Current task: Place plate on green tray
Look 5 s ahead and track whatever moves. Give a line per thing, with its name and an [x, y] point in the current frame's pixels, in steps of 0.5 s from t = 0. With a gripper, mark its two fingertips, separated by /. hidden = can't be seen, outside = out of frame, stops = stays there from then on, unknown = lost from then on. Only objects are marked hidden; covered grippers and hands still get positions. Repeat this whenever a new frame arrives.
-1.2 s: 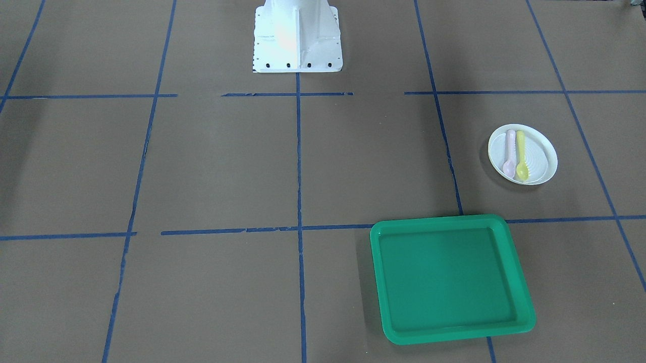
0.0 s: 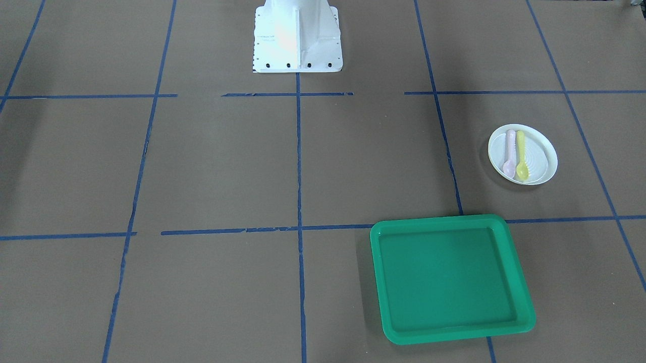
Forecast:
white plate with two spoons: [523, 154] [523, 154] [523, 154] [523, 154] [523, 154] [520, 151] [514, 145] [510, 149] [510, 174] [511, 198] [492, 253]
robot's left gripper: outside outside/[616, 130] [597, 146]/[569, 145] [578, 153]/[550, 153] [568, 156]/[541, 155] [558, 156]/[539, 155] [541, 149]/[539, 148] [543, 137]/[542, 136] [550, 148]/[549, 148] [545, 202]/[544, 202] [524, 251]/[523, 251]

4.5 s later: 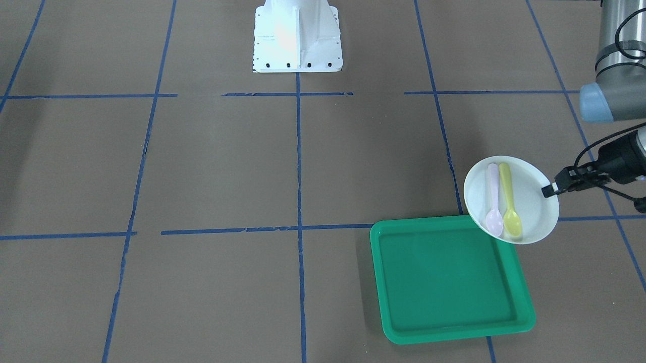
white plate with two spoons: [511, 200] [491, 257] [472, 272] [453, 284] stops
robot's left gripper: [544, 207]/[543, 207] [522, 252]/[521, 252] [496, 261]/[495, 261] [488, 267]/[486, 267] [502, 254]/[480, 263] [558, 234]/[532, 243] outside/[627, 199] outside outside outside outside

